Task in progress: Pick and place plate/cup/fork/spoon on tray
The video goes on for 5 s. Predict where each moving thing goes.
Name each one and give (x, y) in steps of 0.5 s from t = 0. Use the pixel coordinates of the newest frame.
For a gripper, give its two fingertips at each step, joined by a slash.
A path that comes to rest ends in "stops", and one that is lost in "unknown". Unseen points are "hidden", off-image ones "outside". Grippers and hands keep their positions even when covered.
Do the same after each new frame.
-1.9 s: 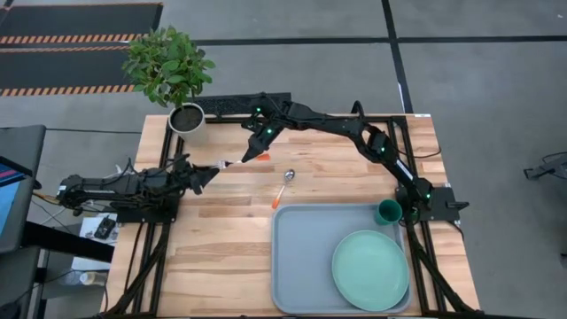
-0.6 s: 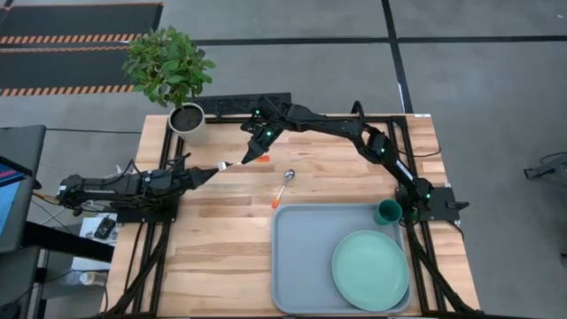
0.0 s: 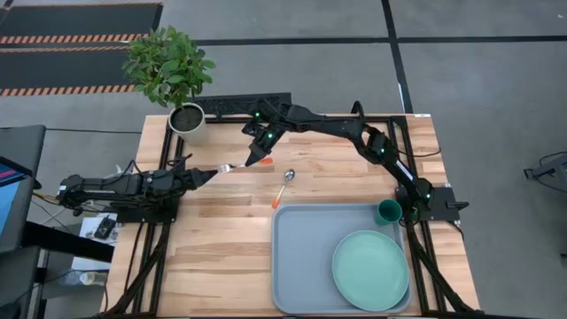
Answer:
fork with orange handle: (245, 165) (242, 167) (241, 167) (241, 166) (246, 182) (252, 195) (271, 201) (283, 203) (285, 200) (291, 197) (293, 194)
robot's left gripper: (217, 172)/(217, 171) (217, 173)/(218, 172) (216, 171)/(216, 171) (216, 172)/(216, 172) (218, 176)/(218, 176) (226, 188)/(226, 188) (251, 190)/(251, 190) (264, 179)/(264, 179) (267, 179)/(267, 179) (271, 174)/(271, 174) (272, 170)/(272, 170)
robot's right gripper: (245, 166)/(245, 166) (242, 167)/(243, 167) (242, 168)/(242, 168) (241, 167)/(243, 166) (244, 154)/(247, 152) (263, 132)/(264, 131) (296, 122)/(296, 117) (295, 155)/(294, 149) (303, 148)/(302, 142) (294, 153)/(291, 146) (281, 166)/(280, 160)

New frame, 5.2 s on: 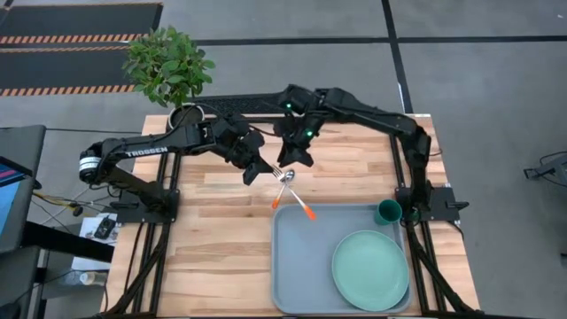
fork with orange handle: (293, 193) (297, 191) (296, 189) (293, 187) (302, 177) (319, 184) (317, 223) (315, 247) (310, 259) (307, 263) (309, 266)
robot's left gripper: (273, 170)/(273, 170) (274, 166)/(274, 166) (275, 163)/(275, 163) (275, 162)/(275, 162) (273, 152)/(274, 154) (259, 133)/(261, 136) (255, 127)/(258, 131) (254, 129)/(257, 132) (250, 125)/(253, 128) stops
robot's right gripper: (280, 167)/(278, 161) (274, 168)/(272, 163) (278, 167)/(277, 163) (276, 164)/(276, 163) (284, 155)/(284, 155) (321, 146)/(321, 146) (322, 194)/(322, 194) (316, 220)/(316, 220) (308, 230)/(308, 230) (307, 237)/(307, 237) (308, 241)/(308, 241)

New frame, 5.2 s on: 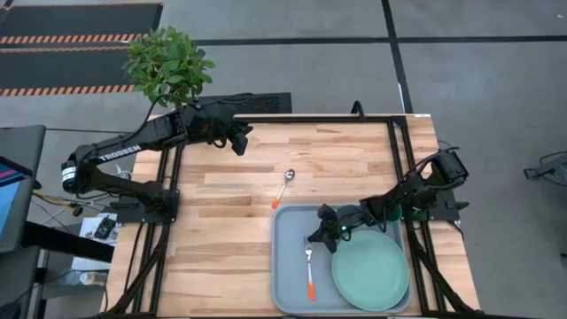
robot's left gripper: (248, 123)/(251, 126) (248, 123)/(251, 126) (247, 123)/(251, 126) (248, 123)/(251, 126) (248, 123)/(251, 126) (248, 123)/(251, 126) (248, 123)/(251, 126) (246, 127)/(249, 130) (262, 153)/(265, 156) (257, 158)/(260, 161) (267, 162)/(271, 165)
robot's right gripper: (308, 241)/(308, 241) (308, 241)/(308, 240) (309, 241)/(309, 240) (309, 241)/(310, 239) (309, 241)/(310, 239) (309, 243)/(310, 237) (307, 237)/(309, 231) (308, 212)/(311, 207) (312, 190)/(315, 182) (293, 185)/(292, 176) (327, 179)/(329, 171)

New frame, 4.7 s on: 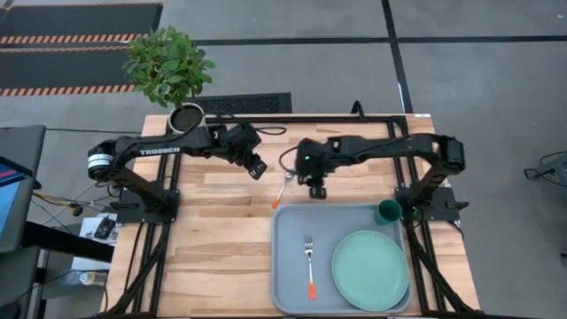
spoon with orange handle: (283, 188) (283, 188) (283, 188) (281, 188) (281, 182) (286, 171) (282, 158) (271, 151) (270, 158) (271, 161) (270, 163)
robot's left gripper: (259, 159)/(262, 162) (267, 164)/(273, 168) (279, 183)/(285, 189) (282, 187)/(285, 190) (288, 185)/(288, 185) (290, 177)/(290, 177) (284, 153)/(284, 153) (271, 148)/(271, 148) (269, 159)/(269, 159) stops
robot's right gripper: (303, 184)/(303, 176) (333, 181)/(336, 174) (337, 184)/(339, 177) (339, 185)/(341, 178) (338, 184)/(340, 178) (337, 181)/(339, 174) (326, 151)/(327, 142) (299, 139)/(300, 122) (280, 146)/(274, 128) (285, 141)/(280, 126) (282, 139)/(281, 135)

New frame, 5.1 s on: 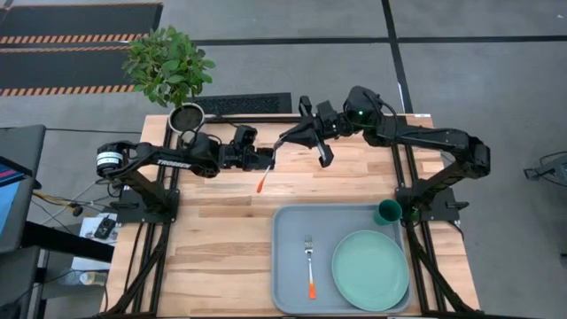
spoon with orange handle: (270, 163) (298, 148) (321, 171) (317, 205) (308, 235) (296, 255) (297, 262) (297, 265) (297, 268) stops
robot's left gripper: (271, 161)/(271, 161) (282, 155)/(277, 155) (278, 143)/(272, 143) (270, 135)/(266, 135) (261, 117)/(257, 116) (252, 106)/(248, 105) stops
robot's right gripper: (282, 138)/(281, 136) (307, 115)/(307, 115) (335, 143)/(335, 143) (317, 179)/(317, 179) (305, 209)/(305, 209) (293, 230)/(293, 230) (295, 241)/(295, 241) (297, 245)/(297, 245) stops

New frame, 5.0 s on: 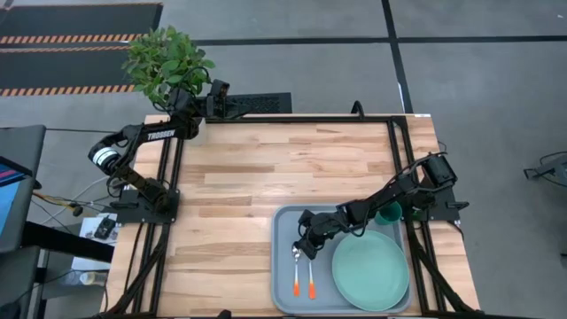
robot's left gripper: (253, 108)/(249, 107) (253, 108)/(249, 107) (254, 109)/(251, 108) (254, 109)/(251, 109) (253, 109)/(250, 108) (253, 104)/(249, 104) (261, 121)/(257, 123) (260, 140)/(257, 142) (249, 137)/(247, 139) (250, 147)/(248, 151) (239, 164)/(238, 167)
robot's right gripper: (295, 248)/(296, 246) (294, 249)/(297, 244) (294, 252)/(296, 246) (294, 251)/(296, 244) (290, 237)/(292, 230) (315, 177)/(315, 169) (347, 170)/(344, 162) (350, 162)/(347, 156) (384, 146)/(381, 138) (378, 161)/(375, 152) (364, 174)/(361, 166)

